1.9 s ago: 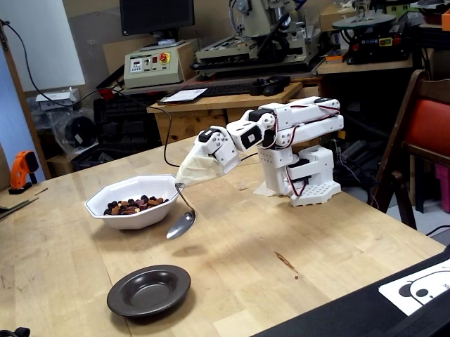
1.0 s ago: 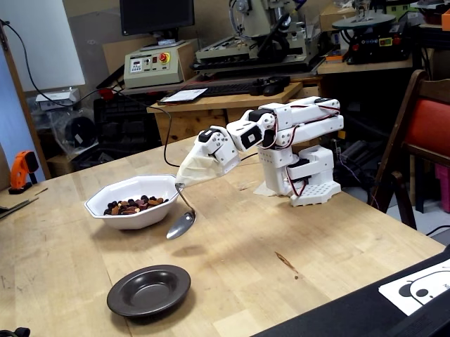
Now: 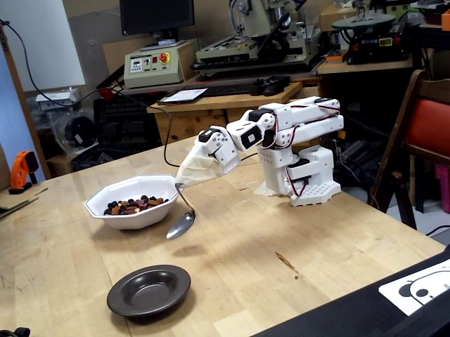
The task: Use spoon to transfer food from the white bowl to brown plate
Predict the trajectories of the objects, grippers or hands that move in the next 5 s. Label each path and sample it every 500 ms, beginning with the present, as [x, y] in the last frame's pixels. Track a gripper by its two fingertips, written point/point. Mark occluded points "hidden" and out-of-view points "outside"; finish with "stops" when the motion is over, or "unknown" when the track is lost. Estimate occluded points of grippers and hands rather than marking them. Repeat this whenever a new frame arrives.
metal spoon: [184, 218] [184, 218] [184, 218] [184, 218] [184, 218] [184, 218] [179, 211] [164, 180] [153, 180] [135, 196] [119, 209]
white taped gripper: [176, 184]/[181, 187] [176, 184]/[181, 187] [176, 184]/[181, 187] [176, 184]/[181, 187] [176, 184]/[181, 187] [176, 184]/[181, 187] [173, 176]/[177, 179] [163, 142]/[167, 145] [146, 140]/[150, 143] [134, 156]/[138, 160] [123, 169]/[126, 173]

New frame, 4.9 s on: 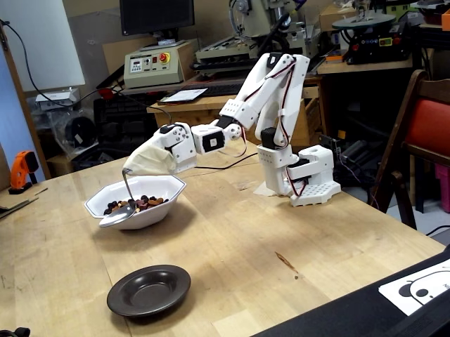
metal spoon: [121, 209] [113, 209] [108, 202] [122, 210] [133, 217] [135, 221] [136, 225] [127, 215] [121, 200] [119, 192] [121, 180]
white taped gripper: [124, 169]/[127, 173] [120, 170]/[123, 174] [115, 165]/[117, 169] [125, 176]/[128, 179] [133, 184]/[136, 187] [135, 187]/[139, 190] [135, 189]/[139, 193] [127, 179]/[130, 183] [122, 163]/[126, 167] [121, 156]/[124, 161] [122, 147]/[125, 152]

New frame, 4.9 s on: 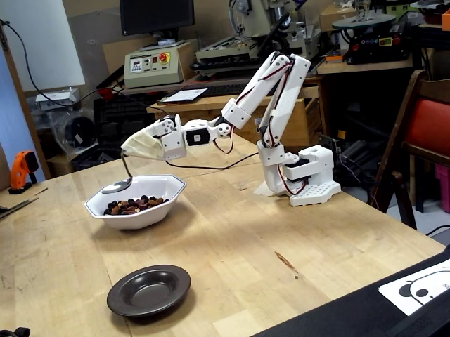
metal spoon: [120, 180] [123, 176] [130, 181] [131, 174] [137, 175] [150, 188] [145, 190] [138, 190] [138, 187] [135, 187] [131, 191]
white taped gripper: [122, 147]/[124, 152] [123, 144]/[126, 149] [130, 149]/[133, 154] [133, 145]/[135, 150] [138, 149]/[141, 154] [148, 165]/[151, 170] [142, 169]/[145, 173] [134, 170]/[137, 174] [134, 170]/[137, 174] [132, 172]/[135, 176] [131, 176]/[134, 179]

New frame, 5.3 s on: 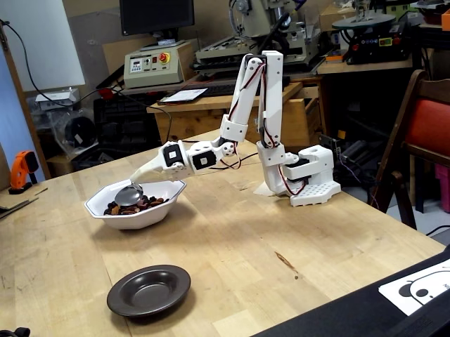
metal spoon: [129, 194] [135, 189] [137, 194] [136, 204] [136, 208] [134, 210] [125, 211] [121, 211] [120, 209] [119, 200] [122, 204]
portion of nuts and dried fruit: [131, 207] [131, 207] [130, 207] [128, 209] [126, 211] [124, 213] [119, 214] [117, 215] [115, 213] [114, 206] [119, 210]
white taped gripper: [130, 178]/[133, 181] [133, 173]/[136, 177] [135, 180]/[138, 184] [134, 188]/[137, 192] [134, 189]/[136, 193] [131, 187]/[134, 191] [122, 182]/[126, 186] [119, 180]/[122, 184] [118, 178]/[122, 183] [117, 166]/[120, 171] [118, 170]/[122, 175]

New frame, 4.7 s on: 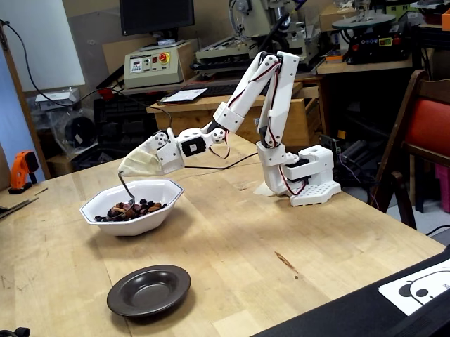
metal spoon: [122, 204] [122, 204] [114, 192] [107, 182] [102, 172] [101, 168] [105, 177] [110, 187] [127, 199] [145, 206] [153, 209]
portion of nuts and dried fruit: [119, 210] [119, 210] [110, 198] [102, 187] [97, 177] [95, 173] [100, 183] [104, 194] [121, 207] [138, 216] [146, 219]
white taped gripper: [118, 170]/[122, 175] [118, 170]/[122, 175] [114, 158]/[117, 163] [110, 147]/[113, 152] [107, 137]/[109, 142] [104, 132]/[107, 137] [107, 139]/[110, 144] [114, 149]/[118, 154] [133, 157]/[137, 161] [149, 162]/[155, 165] [157, 163]/[163, 166]

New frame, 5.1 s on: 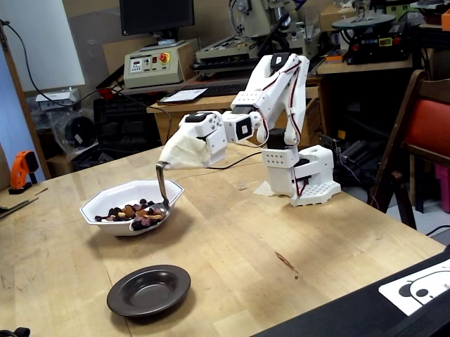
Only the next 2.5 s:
metal spoon: [154, 209] [165, 226] [164, 234] [161, 243] [158, 252] [158, 258]
portion of nuts and dried fruit: [148, 219] [161, 235] [160, 244] [156, 253] [151, 264] [152, 270]
white taped gripper: [158, 164]/[164, 166] [169, 182]/[174, 185] [166, 191]/[172, 193] [161, 200]/[167, 203] [158, 210]/[163, 213] [159, 218]/[165, 220]

